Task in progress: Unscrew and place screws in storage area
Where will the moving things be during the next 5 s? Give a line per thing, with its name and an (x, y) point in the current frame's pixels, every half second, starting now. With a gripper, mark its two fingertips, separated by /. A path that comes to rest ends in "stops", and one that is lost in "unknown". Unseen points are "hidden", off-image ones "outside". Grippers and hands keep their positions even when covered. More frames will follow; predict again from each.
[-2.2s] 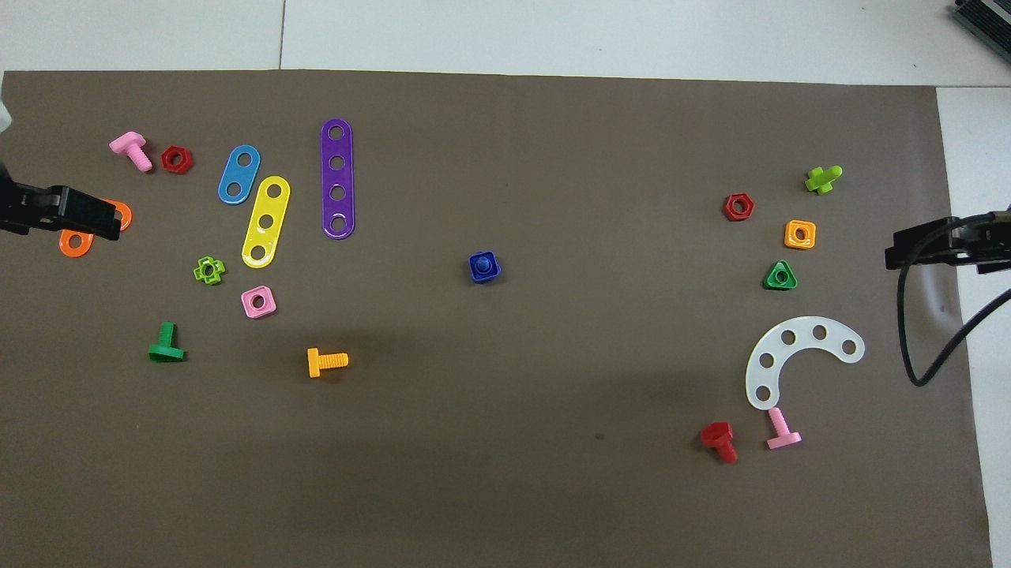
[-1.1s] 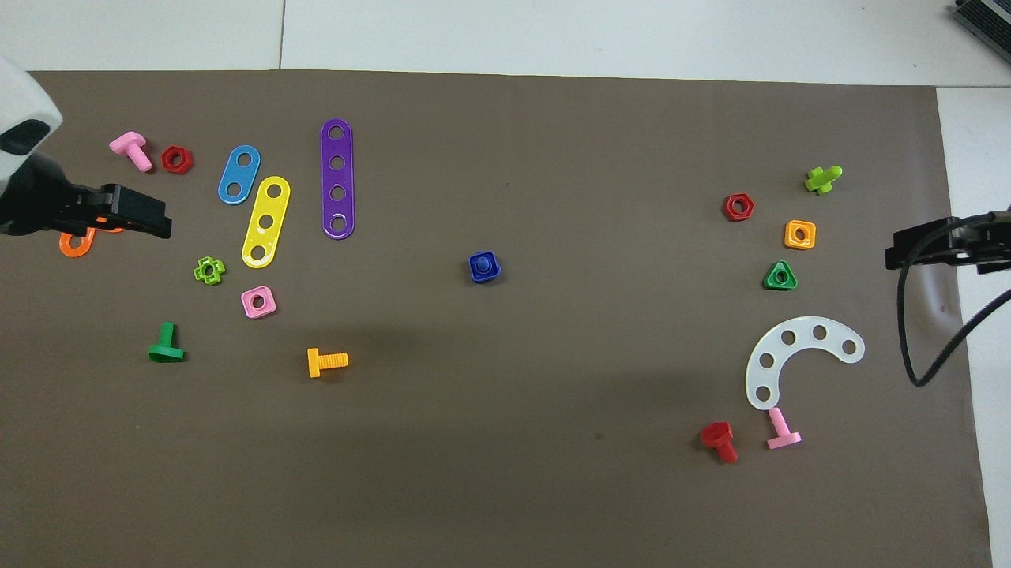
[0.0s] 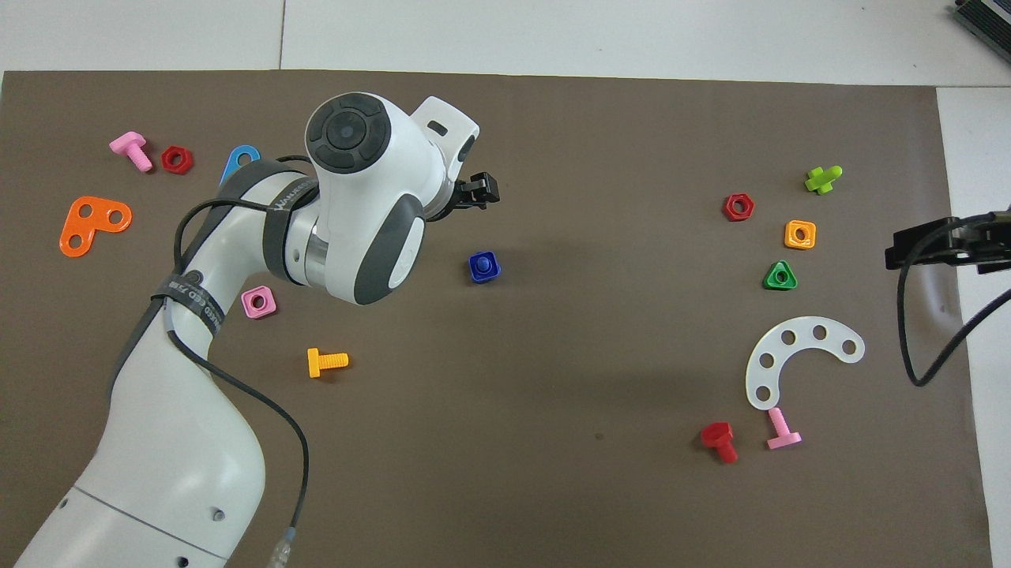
blue square nut: (483, 265) (483, 265) (483, 265) (483, 265) (483, 265) (483, 265) (485, 264) (449, 235) (403, 208) (330, 221) (327, 264)
robot's left gripper: (480, 199)/(425, 210) (497, 226)/(445, 235) (507, 254)/(460, 260) (501, 263)/(462, 268) (501, 265)/(466, 269) (498, 266)/(470, 269) (497, 265)/(471, 269) (498, 240)/(470, 245) (419, 202)/(391, 209) (343, 219)/(314, 220) (341, 264)/(314, 263)

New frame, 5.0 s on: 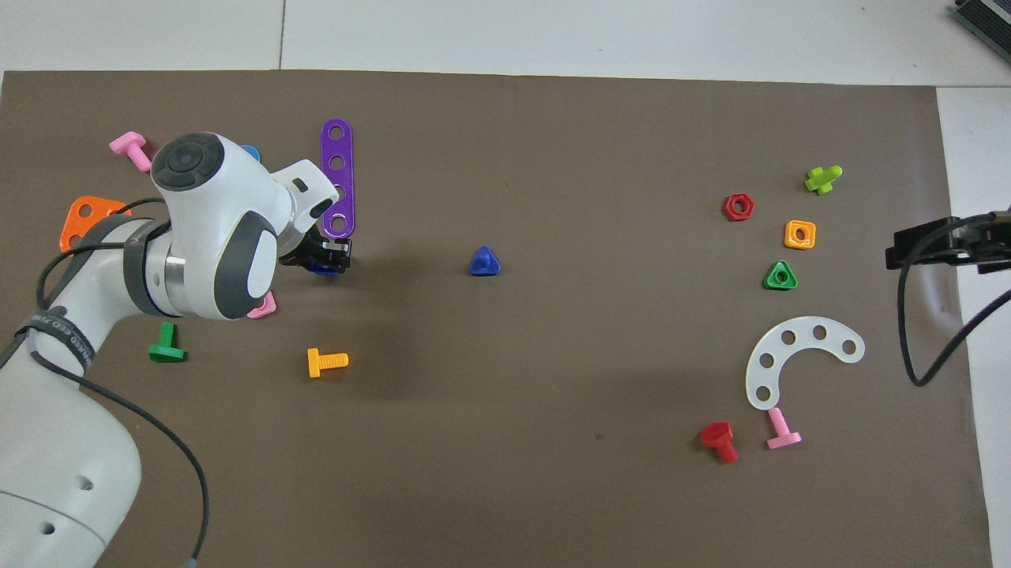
blue triangular-head screw: (483, 263) (483, 263) (483, 263) (483, 263) hidden hidden hidden hidden (587, 204) (700, 231) (734, 261)
robot's left gripper: (340, 263)/(313, 262) (344, 260)/(300, 258) (253, 231)/(190, 232) (132, 238)/(58, 236) (118, 236)/(36, 230) (114, 231)/(28, 223) (120, 241)/(27, 234) (126, 245)/(36, 240) (128, 229)/(39, 224) stops
robot's right gripper: (981, 262)/(894, 258) (974, 265)/(888, 262) (775, 248)/(700, 246) (587, 246)/(524, 242) (515, 247)/(466, 246) (504, 254)/(469, 254) (502, 262)/(474, 263) (488, 260)/(477, 260) (603, 198)/(591, 197) (735, 245)/(724, 245) (742, 263)/(732, 264)

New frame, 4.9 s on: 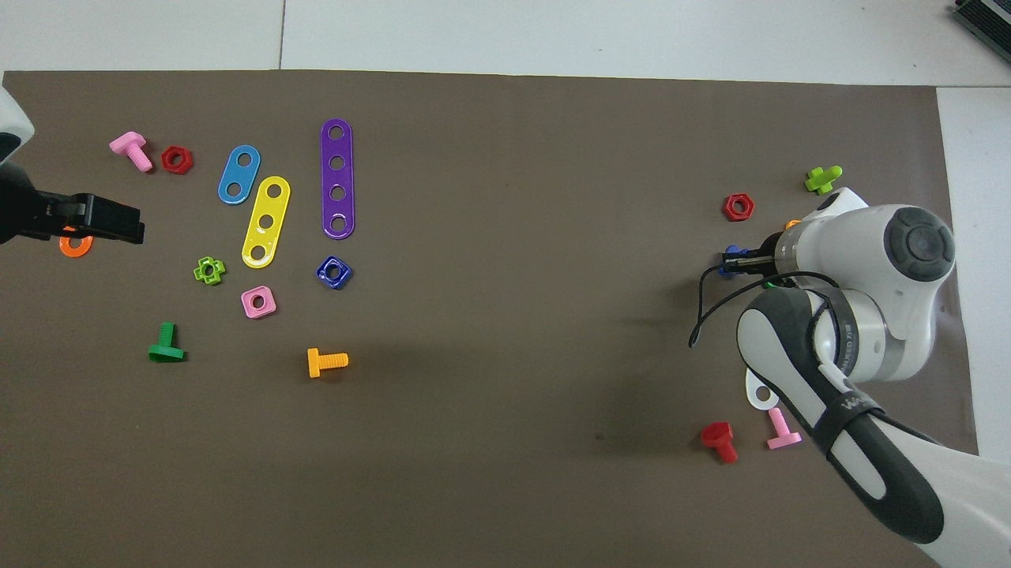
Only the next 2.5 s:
robot's right gripper: (743, 262)/(733, 262) (747, 263)/(737, 264) (769, 252)/(727, 254) (846, 227)/(781, 216) (996, 265)/(906, 252) (992, 273)/(901, 261)

